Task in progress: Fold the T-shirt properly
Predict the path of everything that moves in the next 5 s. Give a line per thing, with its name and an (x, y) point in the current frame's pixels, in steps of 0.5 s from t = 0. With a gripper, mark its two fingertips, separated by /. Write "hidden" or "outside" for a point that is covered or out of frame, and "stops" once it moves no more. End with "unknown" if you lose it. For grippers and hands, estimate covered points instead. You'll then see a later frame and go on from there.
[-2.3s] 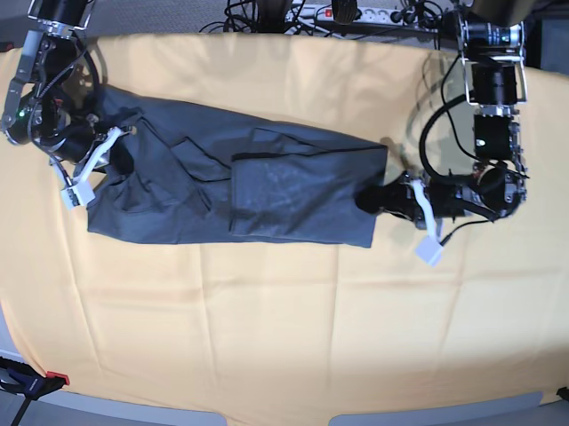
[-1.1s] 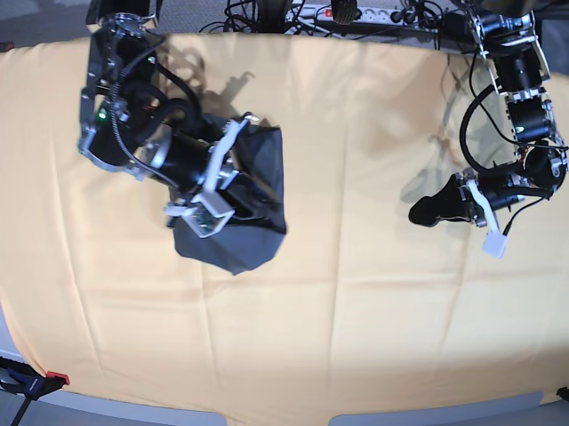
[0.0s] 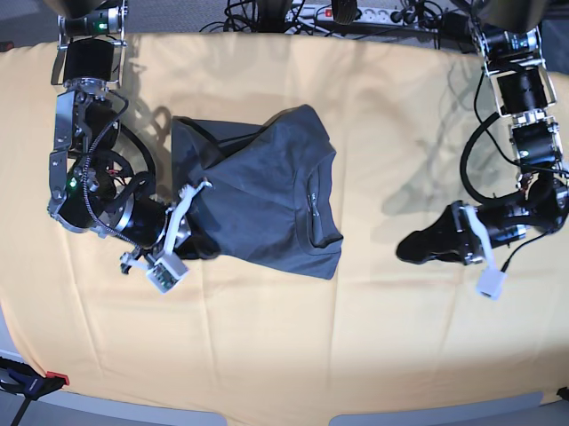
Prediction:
robot's left gripper: (403, 256)/(402, 256) (395, 246)/(395, 246) (395, 246)/(395, 246) (395, 246)/(395, 246) (398, 246)/(398, 246) (421, 245)/(420, 245) (423, 245)/(423, 245) (424, 245)/(423, 245) (420, 246)/(420, 246) (333, 114)/(333, 114) (341, 107)/(341, 107)
robot's right gripper: (223, 255)/(222, 256) (236, 183)/(235, 184) (217, 197)/(216, 198) (258, 149)/(257, 150) (320, 113)/(312, 137) (323, 124)/(308, 155) (313, 131)/(311, 135) (374, 128)/(362, 153) (315, 253)/(314, 254) (228, 288)/(227, 289) (213, 257)/(212, 258)

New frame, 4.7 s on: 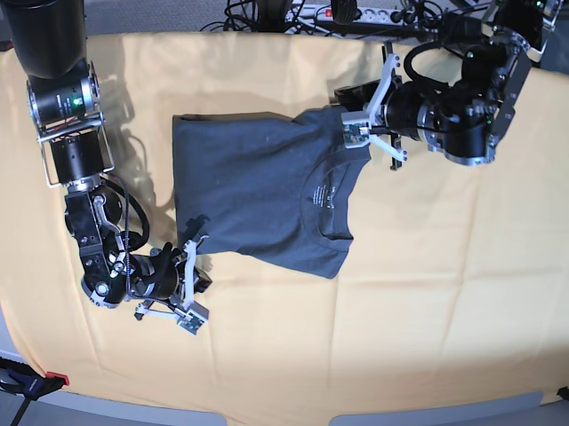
dark blue T-shirt: (267, 186) (266, 187) (262, 189) (259, 185) (256, 180) (257, 178) (264, 175) (261, 170) stops
robot's left gripper: (339, 99)/(339, 98) (345, 109)/(345, 108) (353, 167)/(353, 167) (352, 245)/(352, 245) (328, 276)/(328, 275) (421, 332)/(421, 331) (434, 292)/(433, 292) (436, 291)/(436, 291) (434, 291)/(433, 291) (433, 275)/(433, 275) (478, 219)/(478, 218)
robot's right gripper: (216, 284)/(215, 285) (213, 250)/(212, 251) (202, 228)/(201, 229) (193, 155)/(192, 156) (132, 160)/(131, 160) (167, 151)/(166, 152) (210, 111)/(209, 112) (192, 128)/(191, 129) (226, 115)/(225, 116) (198, 153)/(196, 154) (95, 127)/(94, 128)

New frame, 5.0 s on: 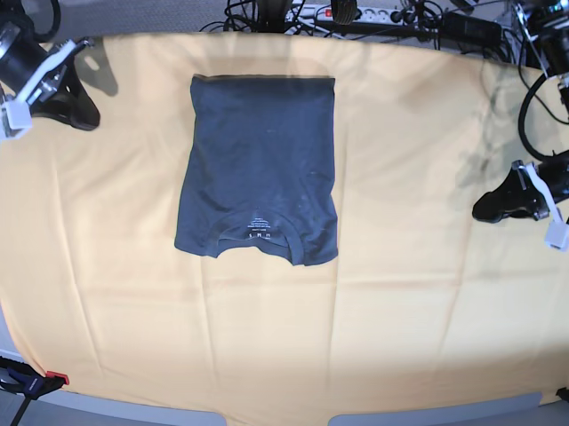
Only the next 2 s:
robot's left gripper: (478, 219)/(478, 218) (467, 96)/(467, 95) outside outside outside
robot's right gripper: (95, 127)/(94, 128) (65, 33)/(64, 34) outside outside outside

